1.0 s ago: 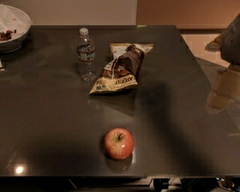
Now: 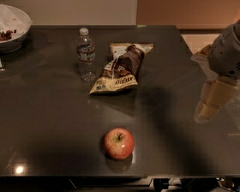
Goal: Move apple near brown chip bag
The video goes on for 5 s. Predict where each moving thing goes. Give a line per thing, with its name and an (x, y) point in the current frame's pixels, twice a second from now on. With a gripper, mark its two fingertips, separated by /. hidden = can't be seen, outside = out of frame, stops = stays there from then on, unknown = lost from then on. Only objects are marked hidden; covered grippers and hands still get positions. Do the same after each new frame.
red apple: (119, 144) (119, 144) (119, 144) (119, 144) (119, 144) (119, 144) (119, 144) (121, 139) (126, 132) (137, 119) (142, 110)
robot gripper: (200, 120)/(193, 58) (187, 134)/(178, 71) (170, 150)/(160, 84) (156, 164)/(147, 94) (141, 176)/(135, 103) (131, 178)/(127, 108) (124, 174)/(123, 114) (121, 157)/(120, 124) (126, 150)/(126, 117) (136, 134)/(137, 105) (141, 124)/(144, 97)

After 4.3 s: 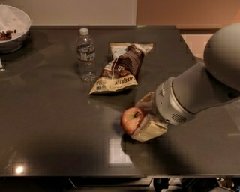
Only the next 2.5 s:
red apple: (135, 121) (141, 113) (146, 104) (150, 97) stops
robot gripper: (134, 137)/(135, 107) (140, 127)/(142, 100) (145, 117)/(148, 93) (148, 109)/(152, 87) (147, 107)/(151, 85) (149, 117)/(158, 77)

